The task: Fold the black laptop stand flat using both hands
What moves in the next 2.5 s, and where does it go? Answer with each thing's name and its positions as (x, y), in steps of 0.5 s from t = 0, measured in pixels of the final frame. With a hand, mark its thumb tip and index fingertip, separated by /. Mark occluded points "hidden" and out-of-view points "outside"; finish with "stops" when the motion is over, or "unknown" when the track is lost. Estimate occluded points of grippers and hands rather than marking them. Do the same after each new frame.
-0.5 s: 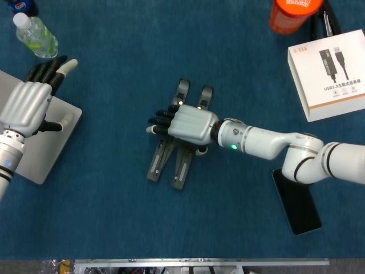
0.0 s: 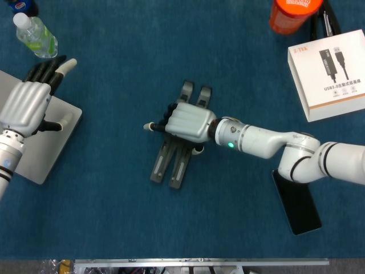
left robot hand: (71, 115)/(75, 60) (72, 116)/(77, 62) (72, 109)/(76, 55) (46, 101)/(47, 46) (34, 116)/(32, 61) (25, 128)/(20, 73)
right robot hand: (193, 152)/(144, 127) (193, 153)/(144, 127) (193, 143)/(147, 114) (266, 98)/(242, 43) outside outside

